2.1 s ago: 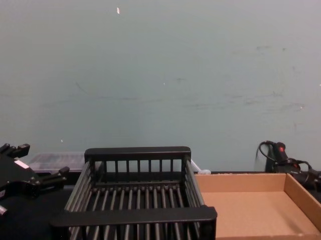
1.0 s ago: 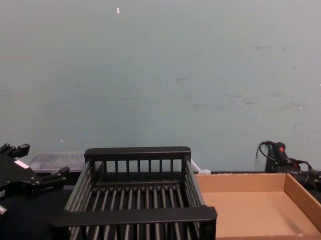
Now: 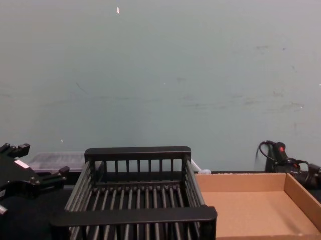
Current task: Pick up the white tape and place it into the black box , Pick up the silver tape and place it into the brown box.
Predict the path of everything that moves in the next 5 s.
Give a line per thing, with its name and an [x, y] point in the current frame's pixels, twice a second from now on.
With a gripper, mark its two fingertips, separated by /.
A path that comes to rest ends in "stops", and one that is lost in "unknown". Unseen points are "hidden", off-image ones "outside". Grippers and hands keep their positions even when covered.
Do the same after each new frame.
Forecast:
right gripper: [310, 169]/[320, 149] [316, 164]/[320, 145] outside outside outside outside outside outside outside outside outside

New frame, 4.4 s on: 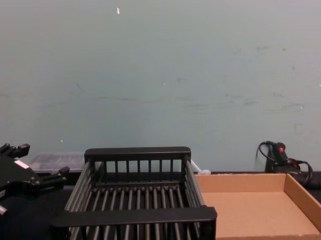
white tape roll: hidden hidden hidden hidden hidden hidden hidden hidden [317, 230] [300, 210] [270, 195]

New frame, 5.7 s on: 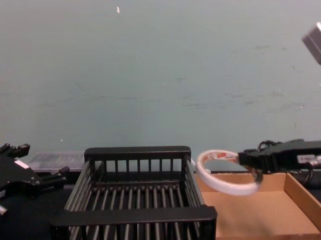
white tape roll: [229, 173] [202, 168] [181, 171] [174, 185] [170, 201] [166, 217] [166, 224] stops
right gripper: [239, 159]/[245, 155] [213, 155]/[219, 150] [192, 157]/[199, 153] [185, 159]/[193, 154] [181, 160]/[192, 154] [178, 161]/[190, 154] [170, 164]/[196, 151] [175, 163]/[207, 148] [200, 158]/[233, 143] outside outside

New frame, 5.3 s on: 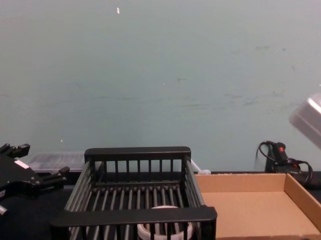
silver tape roll: hidden hidden hidden hidden hidden hidden hidden hidden hidden [271, 214] [274, 200]
right gripper: outside outside outside outside outside outside outside outside [258, 239]/[267, 239] [271, 202]/[279, 196] [276, 190]/[284, 185]

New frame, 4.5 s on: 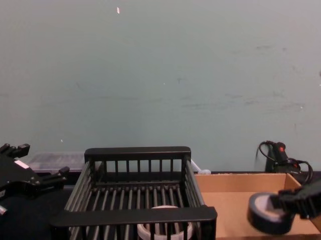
silver tape roll: [271, 214] [274, 200] [274, 202] [273, 216] [272, 222] stops
right gripper: [271, 202]/[279, 196] [276, 190]/[284, 185] [275, 186]/[288, 179] [269, 187]/[292, 178] [264, 189]/[298, 176] [270, 177]/[307, 158] [294, 170]/[319, 150] outside outside outside outside

